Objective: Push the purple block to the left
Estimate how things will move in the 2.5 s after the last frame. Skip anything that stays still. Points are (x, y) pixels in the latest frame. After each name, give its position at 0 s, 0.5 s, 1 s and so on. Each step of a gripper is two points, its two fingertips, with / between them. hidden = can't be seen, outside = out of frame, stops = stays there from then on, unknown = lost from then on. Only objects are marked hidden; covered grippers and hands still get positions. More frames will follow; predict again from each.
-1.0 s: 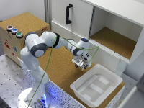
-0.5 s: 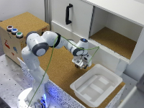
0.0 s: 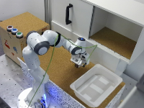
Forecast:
purple block: (77, 66) (74, 64) (72, 62) (70, 61) (66, 60) (65, 60)
gripper: (80, 64)/(80, 64) (78, 62)/(78, 62) (76, 60)/(76, 60) (74, 58)/(74, 58) (68, 56)/(68, 56) (67, 53)/(67, 53)

